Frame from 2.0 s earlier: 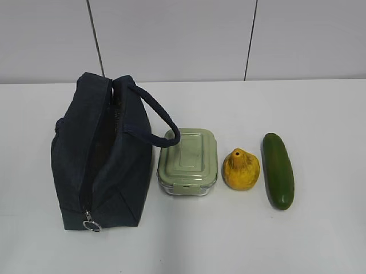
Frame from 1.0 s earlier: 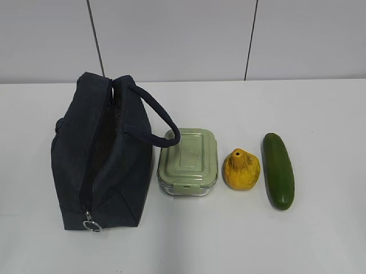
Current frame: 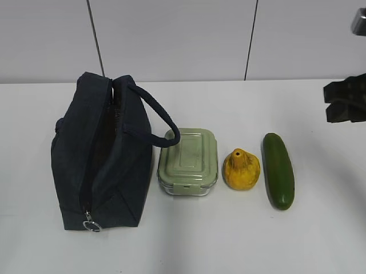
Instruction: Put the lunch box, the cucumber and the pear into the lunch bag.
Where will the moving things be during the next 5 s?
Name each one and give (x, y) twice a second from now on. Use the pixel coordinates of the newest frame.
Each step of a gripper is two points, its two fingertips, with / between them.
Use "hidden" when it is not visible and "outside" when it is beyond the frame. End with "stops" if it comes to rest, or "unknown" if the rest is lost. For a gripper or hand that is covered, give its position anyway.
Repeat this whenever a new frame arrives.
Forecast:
green cucumber: (278, 171) (278, 171) (280, 168) (284, 162) (289, 155) (297, 131) (291, 106) (257, 99) (218, 87) (179, 63) (101, 71)
robot's left gripper: outside outside outside outside outside outside outside (23, 155)/(38, 158) (48, 158)/(62, 165) (68, 163)/(70, 164) (71, 159)/(72, 159)
robot's right gripper: (329, 117)/(348, 117) (276, 131)/(307, 135) (264, 150)/(293, 153) (264, 167)/(291, 169) (271, 160)/(289, 160) (280, 121)/(301, 121) (281, 93)/(302, 95) (236, 94)/(257, 94) (209, 89)/(230, 89) (184, 54)/(205, 57) (84, 60)/(110, 65)

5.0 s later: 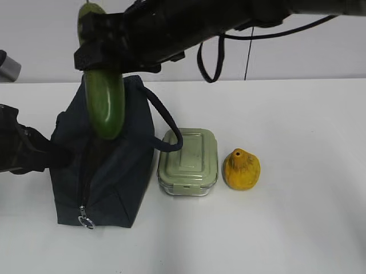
green cucumber: (101, 71) (104, 113) (124, 122) (131, 125) (129, 132) (124, 138) (110, 150) (106, 153) stops
yellow pear: (241, 170) (241, 170) (241, 170) (241, 170) (241, 170) (241, 170) (241, 170) (241, 170) (241, 170) (241, 170) (231, 130)
robot's left gripper: (71, 159)/(72, 159) (71, 157)/(71, 157) (71, 155)/(71, 155) (71, 155)/(71, 155) (71, 154)/(71, 154) stops
robot's right gripper: (84, 60)/(110, 65) (88, 106)/(111, 107) (110, 119)/(131, 116) (117, 128)/(141, 123) (117, 128)/(143, 121) (117, 126)/(147, 116) (111, 87)/(143, 76) (207, 108)/(235, 93) (225, 151)/(250, 135) (229, 168)/(250, 153) (238, 142)/(246, 137)

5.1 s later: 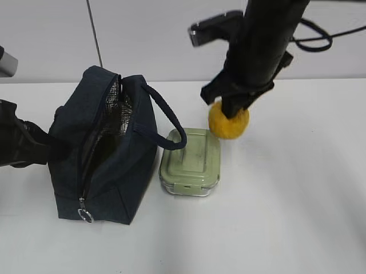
yellow pear: (228, 119) (129, 77) (124, 116) (118, 152) (116, 137) (116, 130) stops
robot's right gripper: (230, 114)/(238, 109) (130, 69)/(140, 63) (111, 124)/(120, 117) (109, 144)/(132, 125) (164, 108)/(189, 100) (212, 122)/(231, 132) (212, 139)/(225, 153) (209, 148)/(224, 164) (208, 149)/(222, 166) (199, 154)/(214, 170) (203, 156)/(211, 164)

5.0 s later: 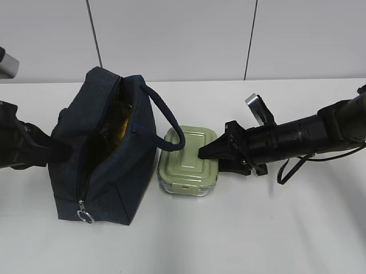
green-lidded lunch box: (188, 160) (217, 124) (209, 79) (152, 89) (137, 116) (138, 133) (114, 144) (111, 150) stops
robot's left gripper: (70, 154)/(70, 154) (70, 154)/(70, 154) (70, 154)/(70, 154) (70, 154)/(70, 154) (71, 154)/(71, 154) (71, 155)/(71, 155) (71, 155)/(71, 155) (71, 155)/(71, 155) (71, 155)/(71, 155) (70, 154)/(71, 155) (46, 122)/(65, 129)
robot's right gripper: (202, 157)/(211, 165) (231, 120)/(239, 128) (224, 74)/(233, 84) (134, 56)/(149, 65) (155, 115)/(171, 118) (140, 124)/(157, 126) (111, 128)/(132, 130) (110, 101)/(138, 100) (126, 101)/(154, 98) (124, 105)/(152, 102) (131, 82)/(156, 76)

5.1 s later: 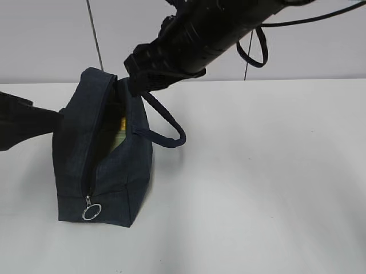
dark blue lunch bag: (102, 149) (102, 149) (102, 149) (102, 149) (102, 149) (102, 149) (102, 149) (105, 149) (106, 149) (102, 149) (96, 152)
robot's left gripper: (35, 112)/(55, 119) outside outside outside outside outside outside outside outside outside (27, 204)/(37, 218)
robot's right gripper: (132, 90)/(156, 82) (136, 150)/(159, 130) (115, 217)/(138, 193) (98, 242)/(121, 218) (79, 241)/(103, 218) (73, 230)/(98, 209) (77, 231)/(101, 211) (92, 218)/(93, 217) (96, 219)/(96, 219) (81, 186)/(81, 186) (61, 158)/(61, 158)

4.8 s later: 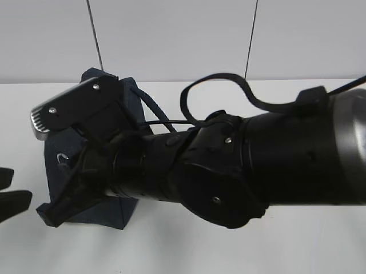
dark blue lunch bag: (99, 150) (95, 152) (95, 152) (97, 152) (98, 152) (99, 152) (103, 151) (109, 149) (119, 146) (126, 142) (117, 143)
robot's left gripper: (12, 181)/(24, 196) (28, 201)/(38, 215) (44, 188)/(53, 200) (68, 195)/(69, 196) (69, 194)/(70, 195) (71, 192)/(71, 193) (73, 193)/(73, 194) (74, 195)/(74, 195) (72, 186)/(72, 186) (73, 195)/(73, 195) (74, 192)/(74, 192)
robot's right gripper: (68, 168)/(68, 168) (59, 156)/(59, 156) (60, 156)/(60, 156) (60, 156)/(60, 156) (74, 119)/(74, 119) (102, 69)/(102, 69) (136, 60)/(136, 60) (141, 48)/(141, 48) (167, 54)/(167, 54) (166, 52)/(166, 52) (154, 58)/(179, 56)

